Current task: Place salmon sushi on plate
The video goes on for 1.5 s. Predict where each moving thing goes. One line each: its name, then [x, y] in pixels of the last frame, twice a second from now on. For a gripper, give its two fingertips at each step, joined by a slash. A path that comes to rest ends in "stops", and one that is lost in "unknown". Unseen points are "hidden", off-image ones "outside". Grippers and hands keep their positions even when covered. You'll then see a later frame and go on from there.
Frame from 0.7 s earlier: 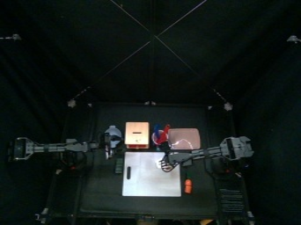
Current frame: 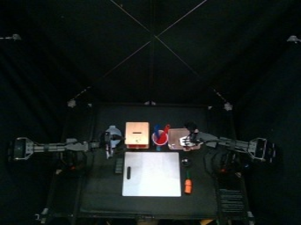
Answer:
salmon sushi piece: [185, 140] [190, 133] stops
robot's right gripper: [181, 145]/[189, 144] [188, 138]/[196, 137] stops

